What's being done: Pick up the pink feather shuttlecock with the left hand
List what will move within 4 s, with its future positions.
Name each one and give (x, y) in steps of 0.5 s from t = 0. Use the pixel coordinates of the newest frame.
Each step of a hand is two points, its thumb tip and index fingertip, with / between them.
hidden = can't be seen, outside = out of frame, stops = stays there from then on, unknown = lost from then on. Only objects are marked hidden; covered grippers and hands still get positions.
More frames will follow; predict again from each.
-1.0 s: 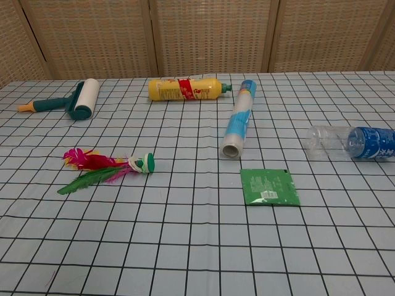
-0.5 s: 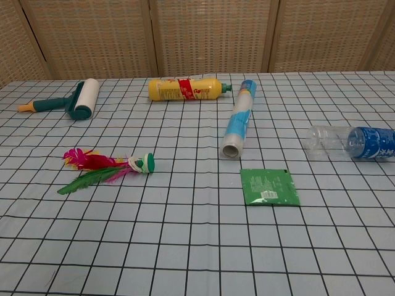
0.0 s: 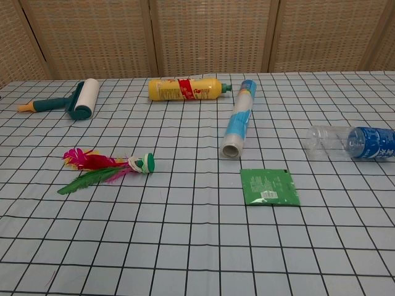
pink feather shuttlecock: (106, 168) (106, 168) (106, 169) (107, 170) (106, 168) (100, 151) (87, 129) (84, 125) (102, 132)
left robot hand: outside (36, 154)/(51, 130) (68, 164)/(79, 147) (73, 167)/(79, 155) (73, 159)/(77, 149) (73, 131)/(78, 119) (74, 103)/(81, 85) (74, 96)/(89, 76) (77, 98)/(100, 64)

